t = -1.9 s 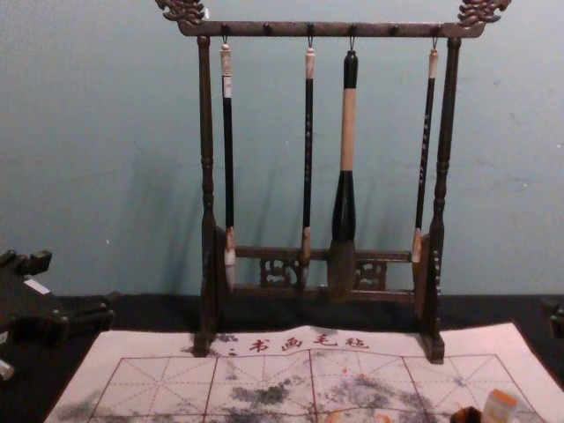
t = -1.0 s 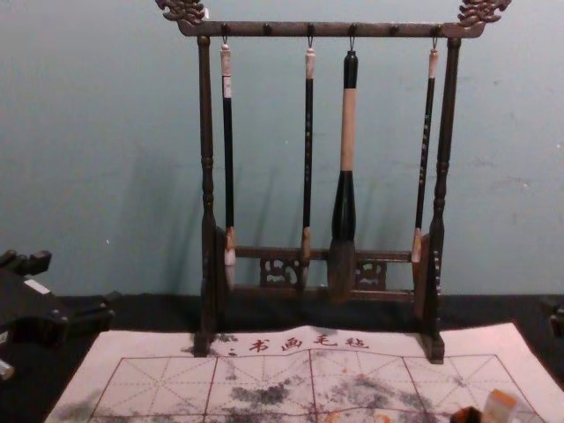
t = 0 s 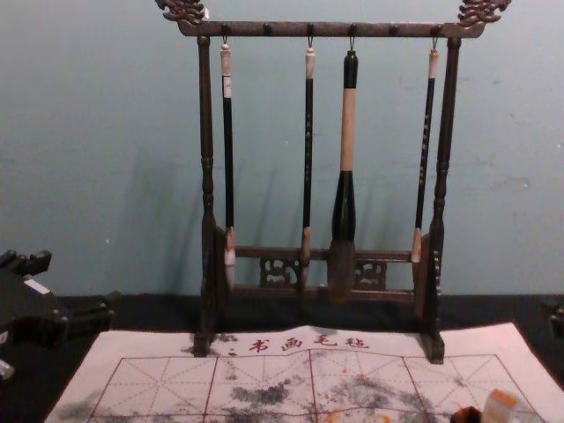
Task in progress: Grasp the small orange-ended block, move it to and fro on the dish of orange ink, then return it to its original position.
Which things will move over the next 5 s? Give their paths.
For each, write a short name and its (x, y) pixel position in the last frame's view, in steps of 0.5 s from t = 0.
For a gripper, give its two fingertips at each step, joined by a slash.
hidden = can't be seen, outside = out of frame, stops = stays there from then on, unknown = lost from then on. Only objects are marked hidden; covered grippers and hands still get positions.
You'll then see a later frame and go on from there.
right gripper: (546, 312)/(562, 304) (546, 312)/(562, 304) (543, 300)/(562, 293) (526, 340)/(557, 317) (505, 392)/(549, 349) (483, 417)/(536, 371) (471, 421)/(525, 383) (469, 421)/(522, 388) (471, 421)/(517, 391) (474, 418)/(511, 393) (491, 412)/(511, 398)

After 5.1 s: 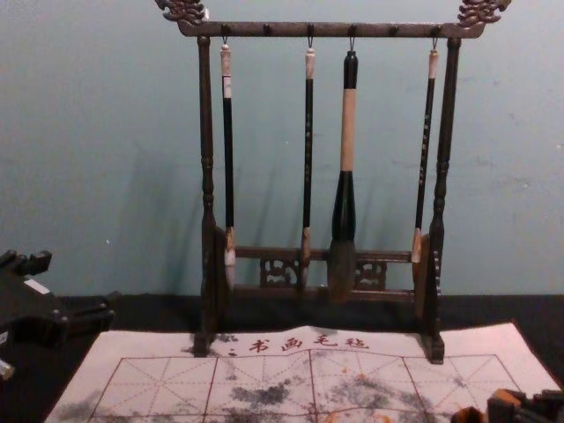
small orange-ended block: (498, 413) (498, 413) (498, 413) (494, 406) (497, 363) (456, 356) (413, 385) (392, 413) hidden hidden hidden
right gripper: (495, 411)/(511, 399) (495, 411)/(511, 399) (495, 410)/(511, 399) (494, 400)/(511, 389) (502, 346)/(518, 336) (461, 337)/(478, 327) (415, 371)/(432, 357) (388, 411)/(406, 398) (374, 421)/(391, 416) (363, 421)/(381, 421) (363, 421)/(381, 420)

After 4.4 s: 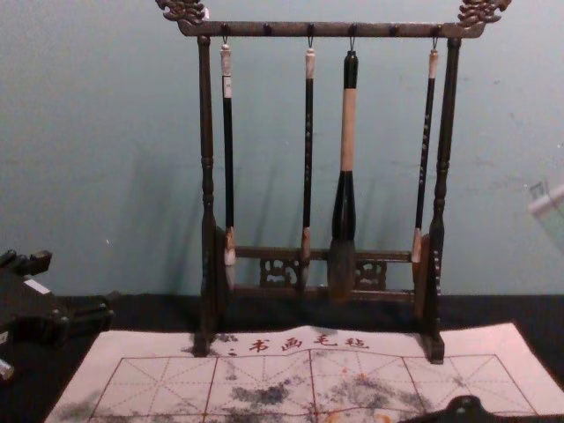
small orange-ended block: hidden hidden hidden (372, 419) hidden hidden hidden hidden hidden hidden (404, 421)
right gripper: (363, 421)/(381, 421) (363, 421)/(381, 421) (363, 421)/(381, 419) (366, 421)/(384, 418) (381, 421)/(399, 421) (387, 421)/(405, 421) (379, 421)/(396, 421) (373, 421)/(391, 421) (381, 421)/(399, 421) (389, 421)/(406, 420) (398, 421)/(414, 420)

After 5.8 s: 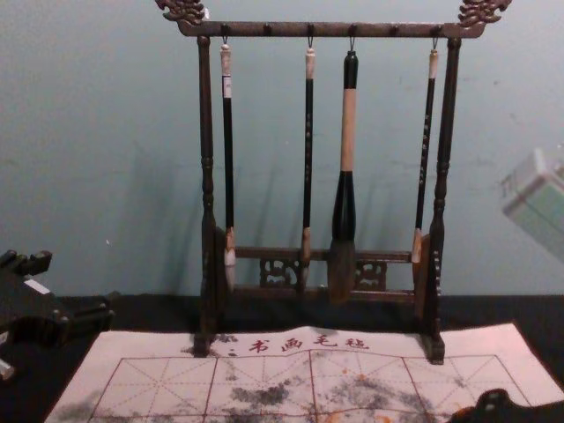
right gripper: (405, 421)/(422, 421) (388, 421)/(404, 421) (394, 421)/(411, 421) (411, 421)/(427, 421) (420, 421)/(437, 421) (406, 421)/(422, 421) (406, 421)/(423, 421) (411, 421)/(428, 421) (416, 421)/(433, 421) (413, 421)/(429, 421) (409, 421)/(426, 421)

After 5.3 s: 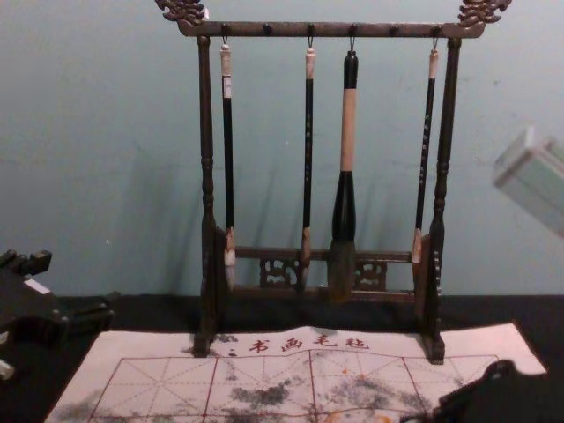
small orange-ended block: hidden (456, 381) (507, 373) (516, 388) (510, 406) (506, 412) (502, 416) stops
right gripper: (407, 421)/(424, 421) (462, 385)/(479, 370) (525, 368)/(540, 353) (535, 380)/(550, 364) (526, 400)/(541, 380) (515, 411)/(529, 391) (503, 419)/(517, 401) (502, 419)/(517, 400) (501, 419)/(517, 399) (483, 421)/(512, 391) (470, 412)/(515, 369)

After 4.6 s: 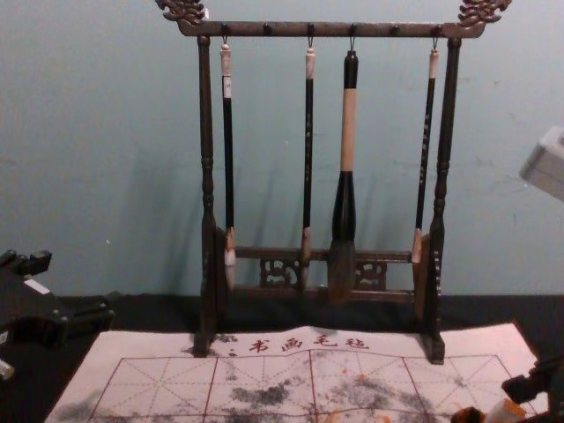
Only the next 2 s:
right gripper: (480, 421)/(511, 389) (469, 404)/(515, 360) (487, 323)/(534, 283) outside outside

